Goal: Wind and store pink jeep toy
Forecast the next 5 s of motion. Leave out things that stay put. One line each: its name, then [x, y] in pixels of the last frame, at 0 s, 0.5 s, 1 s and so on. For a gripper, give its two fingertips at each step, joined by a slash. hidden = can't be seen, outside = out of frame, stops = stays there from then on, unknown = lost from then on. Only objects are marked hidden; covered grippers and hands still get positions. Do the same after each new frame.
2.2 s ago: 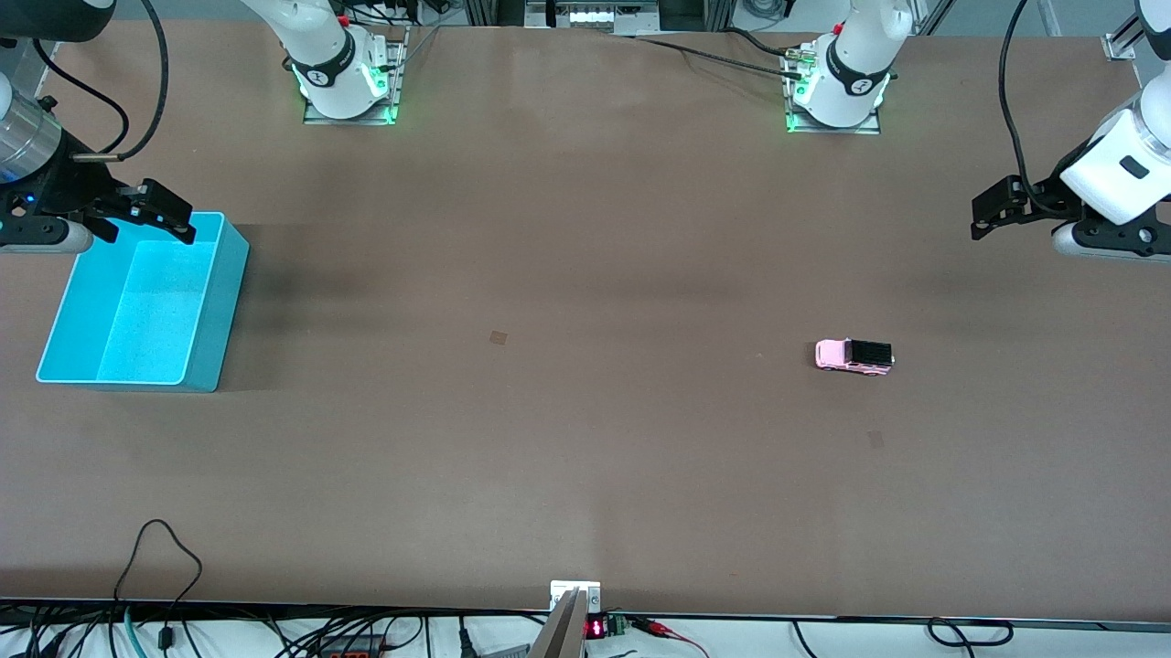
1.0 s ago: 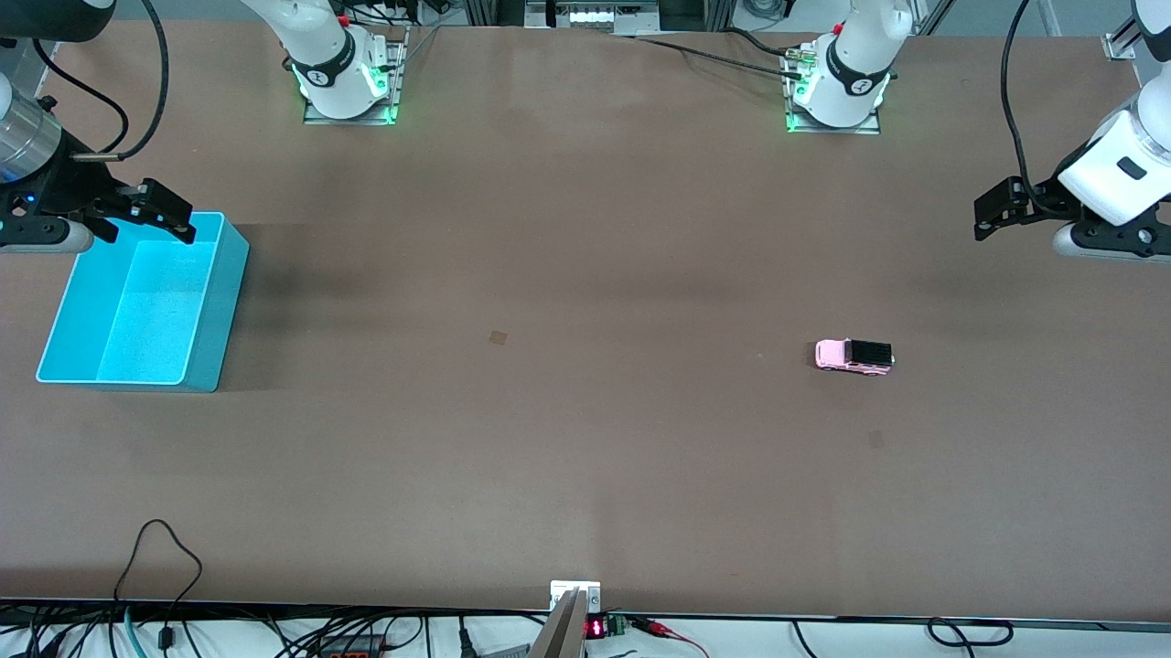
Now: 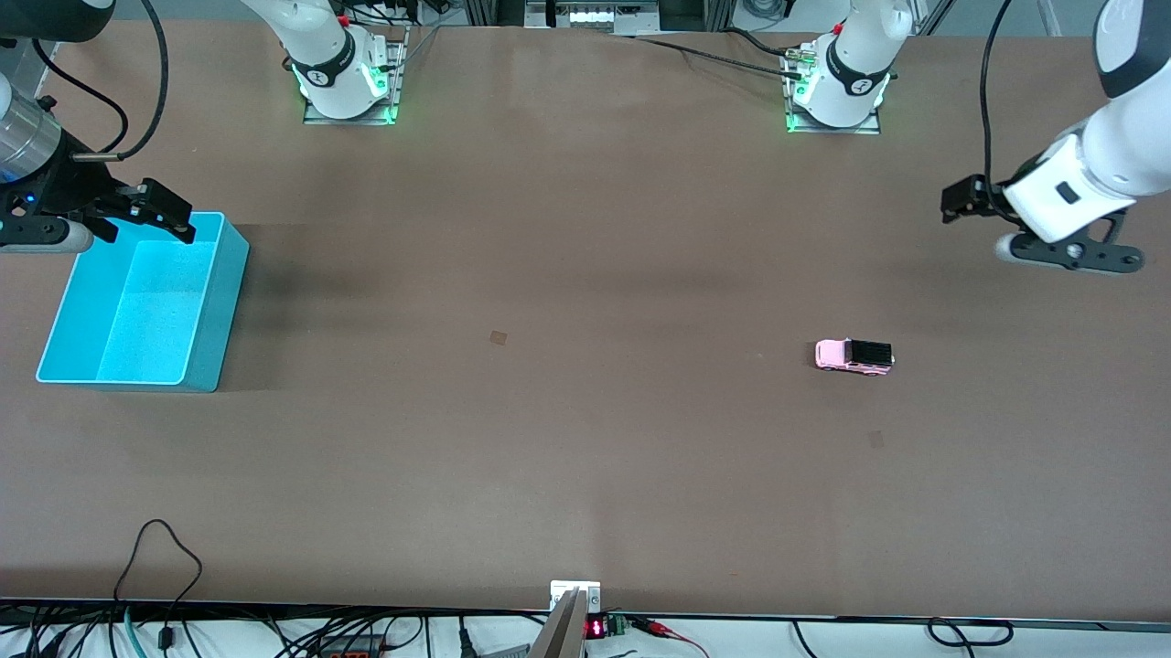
pink jeep toy: [854, 356] [854, 356] [854, 356] [854, 356] [854, 356] [858, 356] [865, 356] [890, 356] [937, 356] [966, 356] [975, 356]
robot's left gripper: [948, 216]/[1018, 225] [916, 193]/[973, 227] [905, 231]/[937, 283] [883, 299]/[894, 352] [873, 331]/[876, 377] [866, 342]/[868, 368] [872, 342]/[875, 367] [900, 342]/[904, 366] [951, 342]/[954, 367] [982, 344]/[985, 368] [987, 340]/[991, 369]

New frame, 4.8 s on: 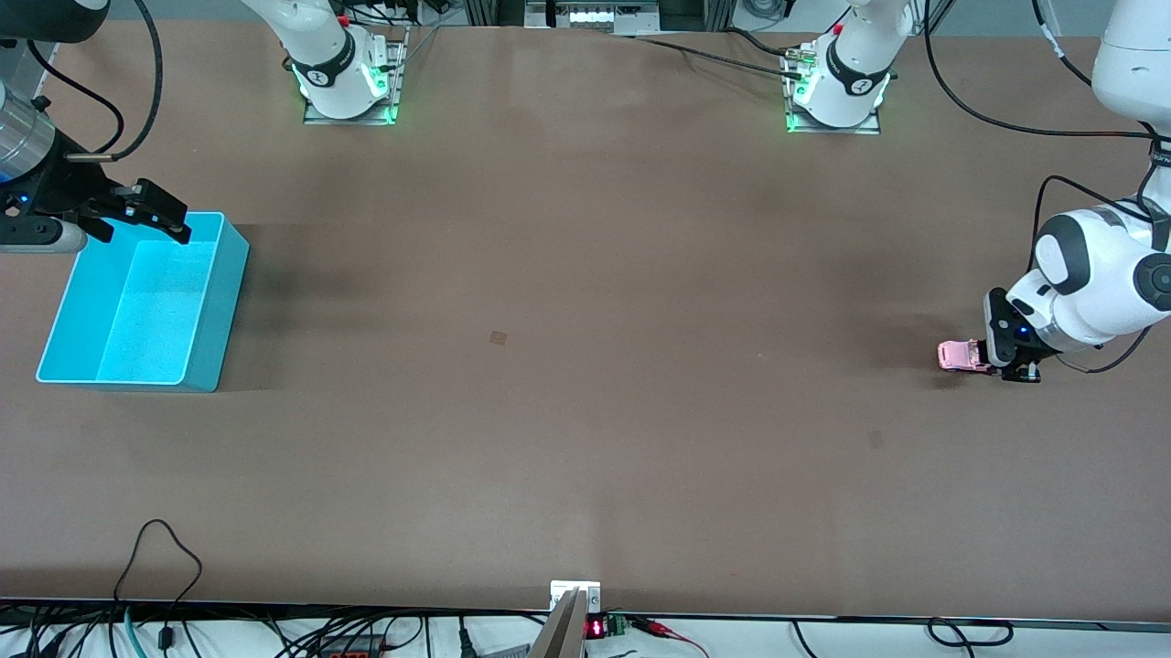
pink jeep toy: [977, 356] [971, 356] [928, 353] [853, 349] [759, 342] [648, 334] [529, 323] [425, 314] [343, 306] [292, 300] [272, 298]
robot's left gripper: [989, 344]/[993, 368] [991, 329]/[994, 374] [1000, 321]/[1006, 372] [975, 293]/[998, 347] [926, 281]/[983, 320] [947, 277]/[1022, 280] [958, 248]/[1032, 248] [958, 247]/[1032, 247] [956, 244]/[1030, 244] stops
robot's right gripper: [115, 237]/[186, 238] [115, 237]/[185, 238] [115, 237]/[185, 238] [115, 237]/[185, 238] [114, 237]/[185, 238] [114, 237]/[184, 238] [114, 237]/[184, 238] [114, 237]/[184, 238] [114, 237]/[184, 238] [145, 238]/[211, 225] [198, 269]/[242, 230]

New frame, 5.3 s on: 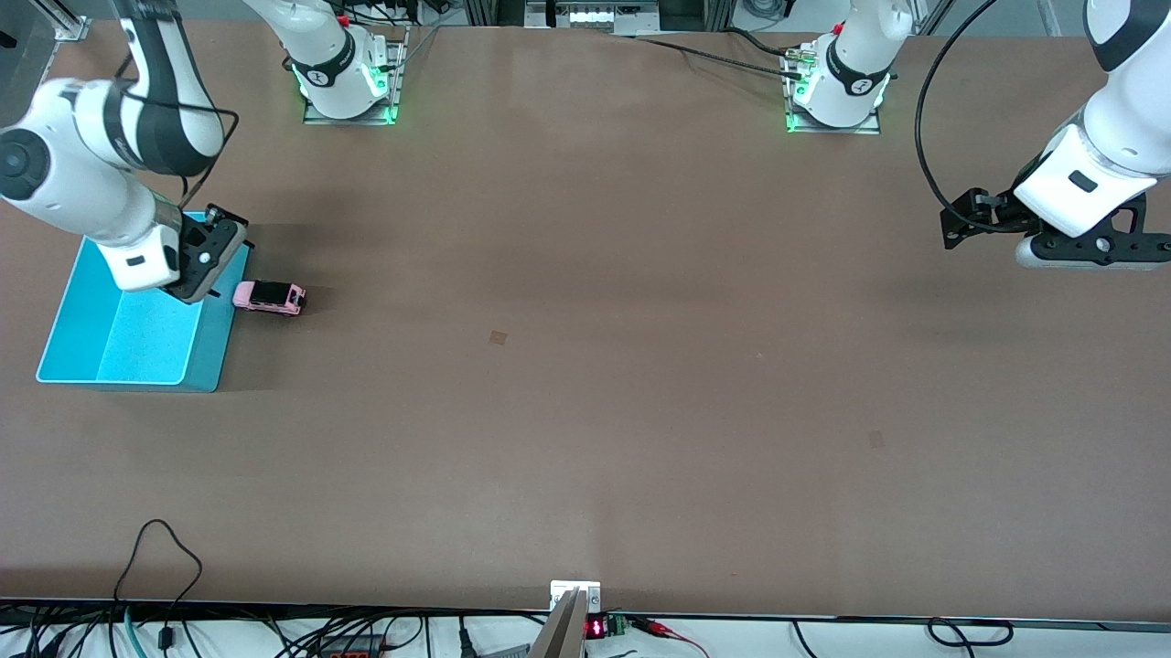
pink jeep toy: [269, 298] [269, 298] [269, 298] [268, 298] [252, 302] [236, 305] [201, 293] [152, 269] [157, 273] [171, 279] [178, 282]
robot's right gripper: [217, 293]/[248, 248] [237, 316]/[260, 272] [254, 316]/[275, 275] [262, 310]/[276, 283] [262, 314]/[273, 292] [233, 321]/[253, 301] [186, 296]/[214, 283] [130, 273]/[159, 272] [139, 277]/[165, 277] [157, 283]/[180, 284] [159, 284]/[187, 284]

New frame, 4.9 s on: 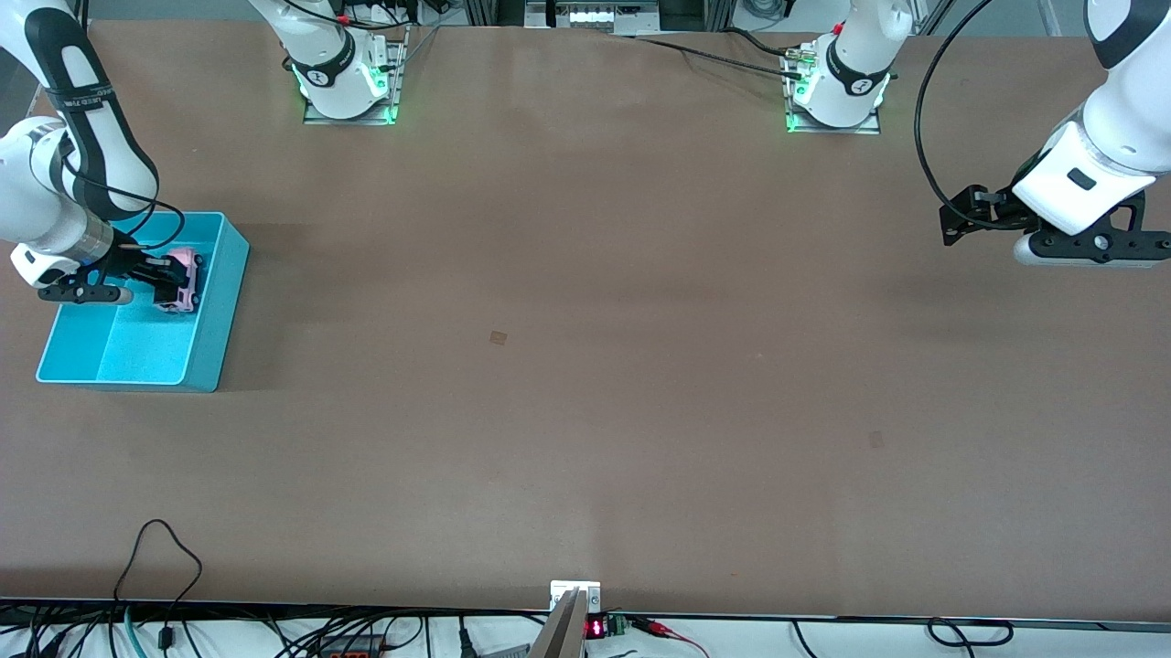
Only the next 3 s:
robot's right gripper: [162, 284]/[186, 284] [121, 292]/[172, 287] [113, 291]/[173, 275] [115, 284]/[182, 267] [115, 263]/[186, 250] [92, 237]/[165, 223] [79, 225]/[157, 212]

